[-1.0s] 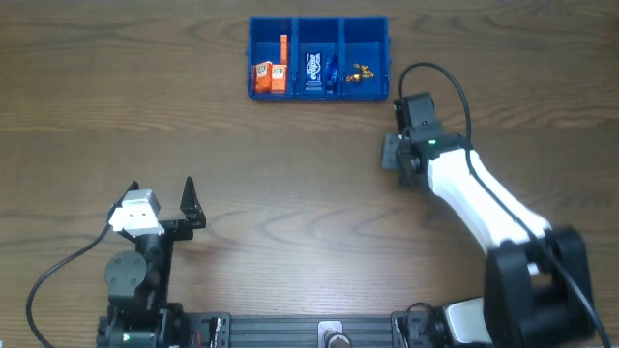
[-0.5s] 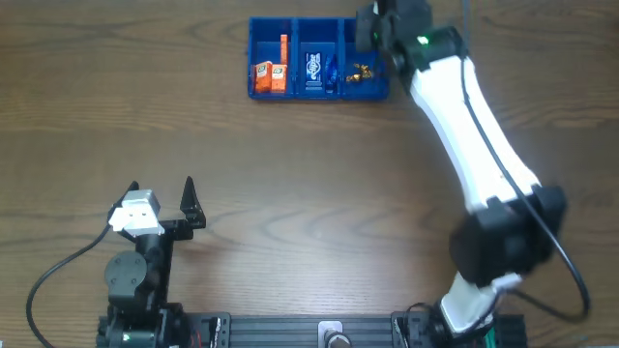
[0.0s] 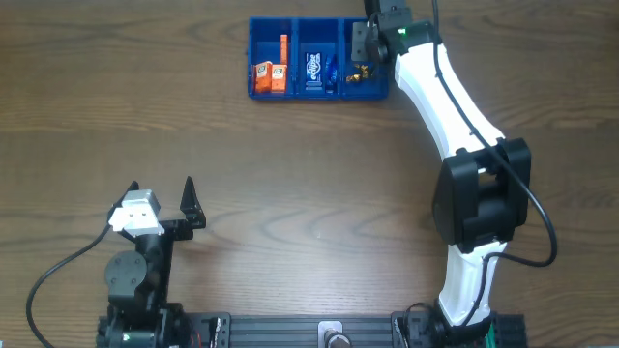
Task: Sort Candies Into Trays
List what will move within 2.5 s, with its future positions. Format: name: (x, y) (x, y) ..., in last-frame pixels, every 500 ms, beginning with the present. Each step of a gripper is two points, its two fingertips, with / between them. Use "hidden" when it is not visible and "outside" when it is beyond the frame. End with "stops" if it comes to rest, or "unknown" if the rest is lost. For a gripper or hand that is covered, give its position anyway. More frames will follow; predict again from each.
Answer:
robot's right gripper: (365, 40)/(381, 40) (383, 31)/(436, 31) (458, 152)/(515, 159) (424, 178)/(474, 177) (420, 178)/(468, 175) (418, 180)/(470, 173)

